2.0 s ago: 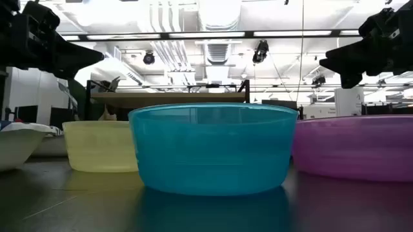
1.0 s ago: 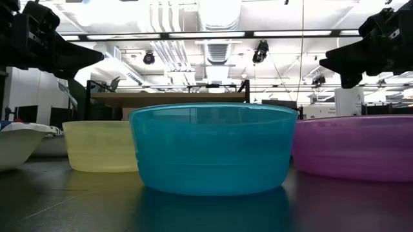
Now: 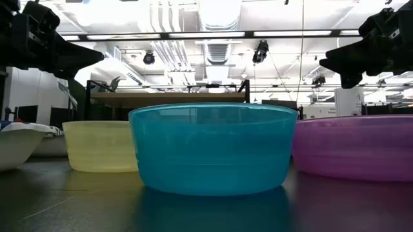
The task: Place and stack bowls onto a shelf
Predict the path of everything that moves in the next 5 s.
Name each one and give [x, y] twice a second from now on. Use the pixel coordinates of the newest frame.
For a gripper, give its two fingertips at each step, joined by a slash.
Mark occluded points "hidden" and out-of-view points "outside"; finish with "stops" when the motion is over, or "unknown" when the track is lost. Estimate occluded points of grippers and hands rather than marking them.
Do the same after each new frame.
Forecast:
white paper bowl with patterned rim: [71, 142] [71, 142] [71, 142] [71, 142] [71, 142] [71, 142] [71, 142] [71, 142] [71, 142] [72, 137] [82, 89]
left gripper: [104, 55]/[103, 59] [104, 55]/[103, 59] [99, 28]/[100, 34] [102, 8]/[105, 13] [109, 11]/[112, 11] [71, 67]/[77, 64] [68, 90]/[75, 88] [65, 118]/[73, 115] [66, 141]/[71, 138] [65, 132]/[70, 131] [71, 64]/[75, 62]
right gripper: [319, 63]/[326, 53] [319, 63]/[326, 53] [317, 65]/[319, 58] [318, 59]/[317, 53] [322, 45]/[320, 38] [321, 52]/[319, 44] stops

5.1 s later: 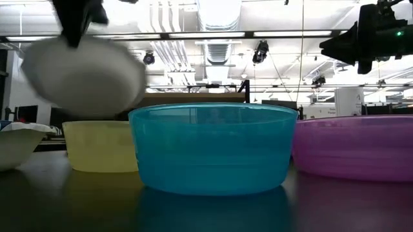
white paper bowl with patterned rim: [84, 77] [161, 28] [144, 70] [139, 82] [140, 86] stops
left gripper: [73, 48]/[76, 45] [148, 17]/[150, 15] [141, 64]/[143, 61] [139, 79]/[142, 77] [140, 81]/[142, 79] [147, 60]/[150, 55] [159, 24]/[164, 17] [154, 21]/[157, 15] [144, 27]/[145, 22] [132, 41]/[134, 38] [116, 53]/[119, 49]
right gripper: [321, 52]/[319, 44] [321, 52]/[319, 44] [321, 52]/[319, 45] [321, 53]/[319, 47] [321, 53]/[319, 47] [321, 50]/[321, 41] [320, 44]/[325, 31] [303, 52]/[307, 39] [283, 63]/[284, 51] [290, 79]/[283, 58] [305, 105]/[292, 107]

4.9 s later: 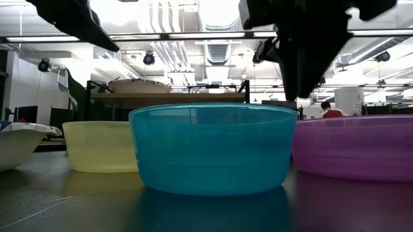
purple plastic bowl: [368, 148] [368, 148] [336, 104] [304, 60] [251, 36] [203, 58] [207, 85] [205, 87] stops
left gripper: [116, 52]/[119, 49] [116, 54]/[118, 51] [117, 52]/[120, 49] [119, 51]/[121, 47] [119, 49]/[122, 45] [119, 49]/[122, 45] [119, 49]/[122, 45] [119, 49]/[122, 45] [126, 49]/[129, 44] [143, 48]/[147, 40] [161, 68]/[167, 60]
right gripper: [303, 98]/[290, 101] [310, 132]/[299, 131] [302, 92]/[293, 90] [295, 51]/[288, 50] [264, 35]/[259, 33] [224, 63]/[221, 60] [222, 85]/[219, 82] [223, 81]/[217, 77] [226, 67]/[220, 61] [231, 39]/[231, 30] [253, 31]/[250, 19]

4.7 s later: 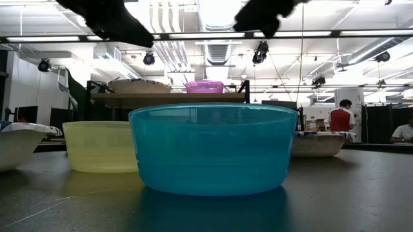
white paper bowl with patterned rim: hidden hidden hidden hidden hidden [188, 84] [177, 31] [151, 40] [141, 65] [138, 73] [138, 75]
left gripper: [150, 48]/[154, 39] [168, 82]/[175, 74] [186, 116]/[197, 110] [182, 132]/[190, 128] [180, 134]/[184, 131] [182, 77]/[185, 74] [170, 13]/[173, 12] [151, 28]/[154, 26] [145, 57]/[148, 55] [144, 70]/[146, 68] [143, 74]/[146, 72]
right gripper: [234, 28]/[236, 17] [265, 32]/[260, 20] [297, 36]/[285, 23] [302, 41]/[294, 33] [301, 44]/[297, 39] [301, 44]/[297, 39] stops

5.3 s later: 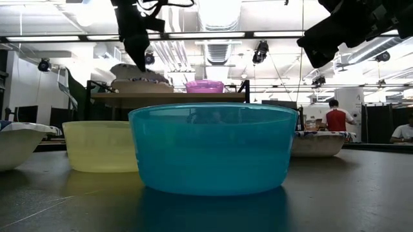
white paper bowl with patterned rim: [142, 88] [142, 88] [142, 88] [142, 88] [142, 88] [144, 87] [149, 87] stops
white paper bowl with patterned rim: [140, 75] [140, 72] [141, 76] [141, 80] [141, 82] [143, 82] [148, 82] stops
left gripper: [143, 72]/[145, 70] [143, 64]/[146, 62] [130, 55]/[133, 53] [117, 46]/[120, 45] [115, 58]/[118, 57] [116, 75]/[119, 74] [119, 77]/[123, 76] [125, 66]/[127, 65] [146, 31]/[149, 27] [155, 26]/[158, 22] [161, 30]/[164, 26]
right gripper: [300, 46]/[297, 42] [300, 46]/[297, 42] [300, 46]/[297, 41] [300, 45]/[296, 40] [299, 44]/[296, 39] [299, 44]/[296, 39] [299, 44]/[296, 39] [299, 44]/[296, 39] [291, 50]/[293, 40] outside outside

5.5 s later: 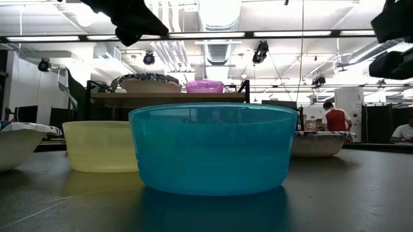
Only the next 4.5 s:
orange plastic bowl: hidden hidden hidden hidden hidden hidden [243, 8] [228, 29] [217, 50] [211, 67]
left gripper: [166, 35]/[169, 30] [166, 35]/[169, 31] [166, 35]/[169, 31] [166, 35]/[169, 31] [166, 35]/[169, 31] [166, 33]/[168, 28] [164, 29]/[167, 24] [152, 29]/[155, 25] [139, 30]/[142, 26] [127, 31]/[129, 27]
right gripper: outside outside outside outside outside outside [262, 10]/[257, 5] [247, 35]/[245, 31] [236, 57]/[234, 52] [229, 72]/[227, 67]

